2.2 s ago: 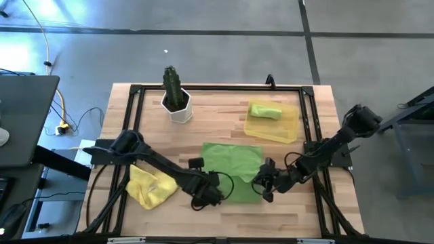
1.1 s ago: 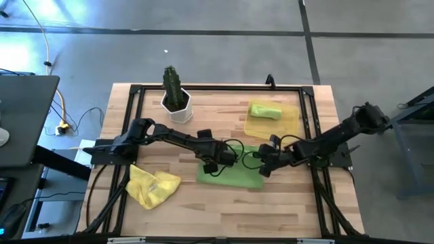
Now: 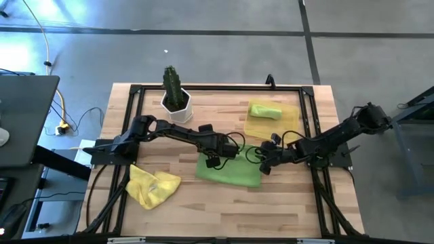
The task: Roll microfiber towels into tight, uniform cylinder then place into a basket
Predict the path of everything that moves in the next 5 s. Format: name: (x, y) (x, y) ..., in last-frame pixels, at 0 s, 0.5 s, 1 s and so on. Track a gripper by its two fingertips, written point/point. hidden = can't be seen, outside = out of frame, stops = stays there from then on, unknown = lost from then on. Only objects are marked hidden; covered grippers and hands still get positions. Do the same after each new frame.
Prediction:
green microfiber towel: (230, 165) (230, 164) (230, 164) (230, 163) (230, 162) (231, 159) (231, 157) stops
robot's left gripper: (209, 144)/(209, 144) (210, 139)/(210, 141) (211, 137)/(211, 140) (211, 138)/(211, 139) (212, 136)/(212, 136) (214, 133)/(214, 134) (214, 129)/(215, 133) (216, 154)/(217, 159) (212, 159)/(213, 163) (208, 146)/(208, 151) (222, 146)/(221, 150)
robot's right gripper: (255, 155)/(257, 149) (253, 157)/(255, 151) (254, 155)/(255, 150) (255, 154)/(255, 153) (256, 152)/(256, 152) (258, 148)/(258, 148) (258, 149)/(259, 144) (259, 156)/(260, 150) (261, 157)/(262, 151) (257, 170)/(257, 164) (257, 171)/(256, 164)

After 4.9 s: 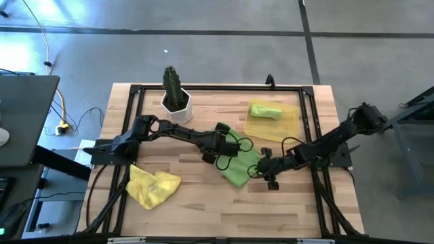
green microfiber towel: (233, 155) (229, 155) (224, 154) (219, 153) stops
robot's left gripper: (219, 140)/(217, 143) (233, 168)/(234, 173) (220, 174)/(220, 178) (203, 167)/(201, 170) (204, 172)/(204, 174) (198, 176)/(197, 183) (180, 157)/(181, 162) (201, 162)/(201, 167) (206, 174)/(205, 181) (205, 178)/(202, 186) (204, 181)/(202, 188)
robot's right gripper: (255, 176)/(254, 170) (257, 161)/(255, 155) (256, 171)/(255, 165) (249, 173)/(247, 167) (245, 169)/(244, 162) (243, 172)/(241, 164) (240, 168)/(238, 160) (241, 165)/(240, 157) (244, 174)/(241, 166) (243, 182)/(239, 175) (242, 184)/(238, 177)

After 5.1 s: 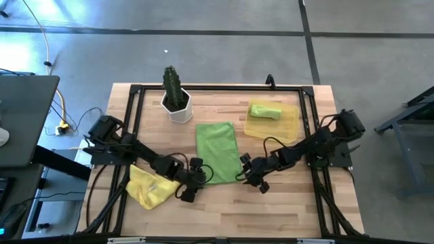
robot's left gripper: (204, 180)/(203, 188) (205, 179)/(204, 186) (205, 184)/(205, 184) (204, 182)/(204, 183) (204, 179)/(204, 179) (201, 173)/(201, 173) (201, 172)/(201, 173) (201, 172)/(201, 173) (201, 174)/(201, 174) (198, 170)/(200, 175) (206, 177)/(206, 184)
robot's right gripper: (242, 183)/(238, 176) (241, 179)/(238, 172) (240, 175)/(240, 174) (238, 176)/(238, 176) (235, 173)/(235, 173) (235, 165)/(235, 165) (239, 166)/(239, 162) (234, 173)/(232, 169) (238, 174)/(236, 167) stops

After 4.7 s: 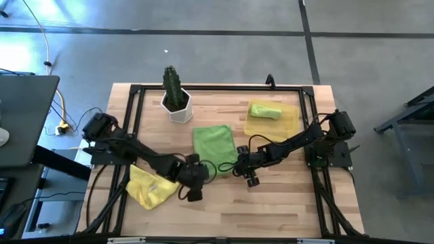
robot's left gripper: (205, 175)/(206, 183) (203, 174)/(203, 181) (199, 172)/(200, 178) (200, 176)/(200, 177) (200, 179)/(200, 180) (198, 171)/(198, 171) (197, 167)/(198, 167) (196, 176)/(197, 177) stops
robot's right gripper: (239, 174)/(237, 168) (239, 175)/(237, 168) (238, 175)/(236, 169) (237, 171)/(237, 170) (240, 178)/(240, 178) (238, 171)/(238, 171) (237, 173)/(237, 172) (242, 173)/(240, 168) (239, 181)/(235, 176) (235, 174)/(231, 166) (236, 176)/(236, 176)

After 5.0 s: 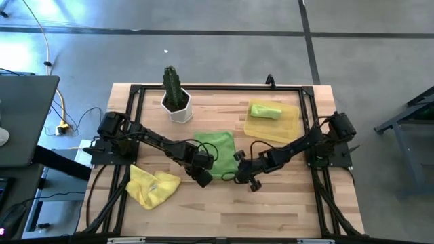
green microfiber towel: (216, 156) (216, 165) (215, 161) (216, 158) (216, 158) stops
robot's left gripper: (198, 178)/(198, 178) (202, 190)/(203, 190) (203, 183)/(203, 184) (196, 174)/(198, 176) (198, 178)/(200, 184) (202, 181)/(202, 188) (205, 180)/(204, 188) (204, 176)/(204, 183) (201, 181)/(202, 185) (198, 180)/(198, 180) (198, 174)/(198, 174)

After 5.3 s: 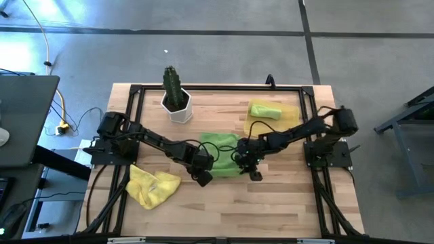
green microfiber towel: (220, 155) (220, 155) (221, 155) (221, 157) (222, 160) (223, 162) (224, 164) stops
robot's left gripper: (199, 174)/(199, 174) (199, 173)/(199, 173) (200, 173)/(200, 173) (201, 173)/(201, 173) (207, 177)/(207, 177) (206, 186)/(207, 187) (203, 184)/(203, 187) (212, 187)/(212, 193) (215, 185)/(214, 193) (215, 179)/(214, 187) (216, 183)/(215, 191)
robot's right gripper: (240, 174)/(239, 172) (242, 179)/(237, 172) (237, 185)/(234, 179) (236, 178)/(232, 169) (238, 174)/(237, 170) (240, 176)/(239, 175) (243, 180)/(243, 180) stops

